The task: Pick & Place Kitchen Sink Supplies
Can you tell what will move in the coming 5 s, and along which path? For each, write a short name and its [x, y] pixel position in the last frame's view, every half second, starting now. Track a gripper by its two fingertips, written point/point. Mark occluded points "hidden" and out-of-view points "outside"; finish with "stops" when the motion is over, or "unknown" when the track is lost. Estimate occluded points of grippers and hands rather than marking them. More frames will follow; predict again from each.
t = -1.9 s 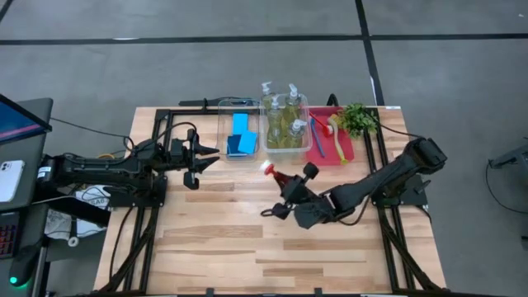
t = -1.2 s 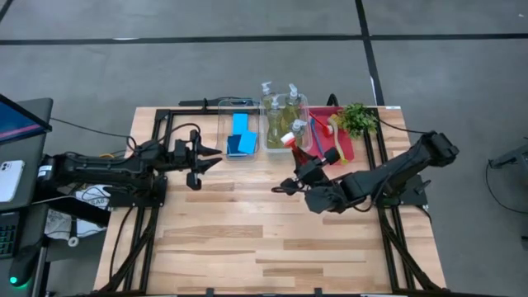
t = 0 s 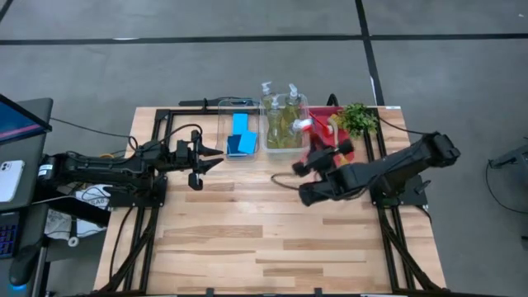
red dish brush with white bristles: [313, 136] [332, 129] [332, 126] [332, 123] [332, 120] [332, 120] [332, 120] [332, 120] [332, 120] [332, 120] hidden
right gripper: [309, 134]/[314, 132] [328, 127]/[334, 126] [329, 124]/[334, 124] [329, 121]/[334, 121] [329, 119]/[334, 119] [329, 119]/[334, 119] [329, 119]/[334, 119] [329, 119]/[334, 119] [329, 119]/[334, 119] [329, 119]/[334, 119] [326, 123]/[337, 121]

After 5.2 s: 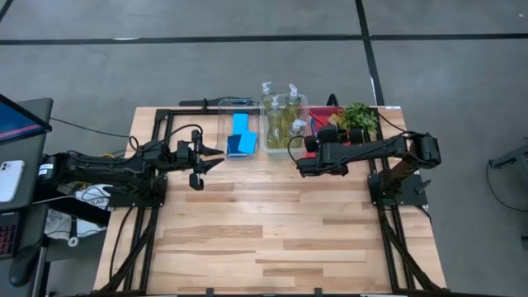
left gripper: [224, 152]/[224, 159] [224, 152]/[224, 159] [224, 152]/[224, 159] [224, 152]/[224, 159] [224, 152]/[224, 159] [224, 152]/[224, 159] [223, 151]/[223, 159] [221, 151]/[221, 158] [202, 142]/[203, 149] [202, 160]/[202, 166] [206, 163]/[206, 169]
right gripper: [324, 125]/[338, 122] [324, 125]/[338, 122] [324, 126]/[338, 123] [318, 130]/[332, 127] [302, 155]/[311, 151] [277, 196]/[283, 194] [273, 184]/[278, 182] [269, 171]/[272, 171] [268, 166]/[270, 165] [273, 174]/[274, 172] [291, 195]/[291, 193]

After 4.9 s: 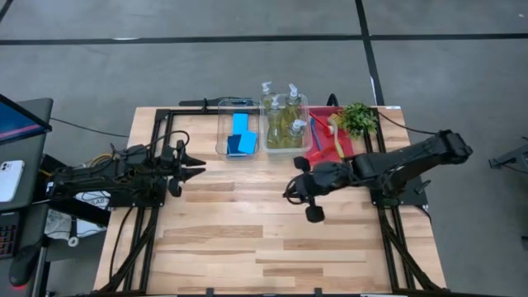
right gripper: [283, 196]/[283, 194] [323, 191]/[323, 188] [359, 183]/[359, 181] [350, 173]/[350, 172] [339, 177]/[339, 175] [330, 161]/[330, 158] stops

